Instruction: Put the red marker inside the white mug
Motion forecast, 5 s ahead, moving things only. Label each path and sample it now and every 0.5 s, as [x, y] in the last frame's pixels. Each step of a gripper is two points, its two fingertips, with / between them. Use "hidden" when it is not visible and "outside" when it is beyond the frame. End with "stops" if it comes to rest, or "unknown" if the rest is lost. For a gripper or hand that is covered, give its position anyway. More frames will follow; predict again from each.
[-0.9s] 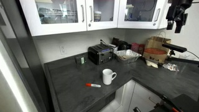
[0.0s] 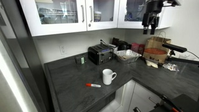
gripper: [151, 34]/[145, 34] [117, 40]/[111, 42] [103, 51]/[98, 55] [102, 51]/[98, 55] [100, 55]/[96, 60] [92, 65]/[90, 72] [89, 71]/[87, 77] [86, 77]/[84, 84] [88, 79]/[86, 85] [91, 81]/[89, 86] [88, 83]/[88, 85]

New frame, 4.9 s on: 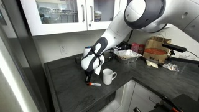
red-capped white marker: [94, 84] [86, 79] [85, 71] [89, 69] [93, 67] [97, 64] [101, 62] [101, 63] [102, 65] [103, 68] [105, 72]
gripper: [89, 83]/[88, 85] [81, 78]/[80, 79] [80, 69]/[79, 71] [87, 63]/[87, 65] [92, 63]/[92, 64] [93, 60]/[93, 61] [98, 58]/[98, 59] [100, 60]/[99, 61] [100, 61]/[99, 63] [100, 62]/[100, 63] [100, 62]/[99, 64]

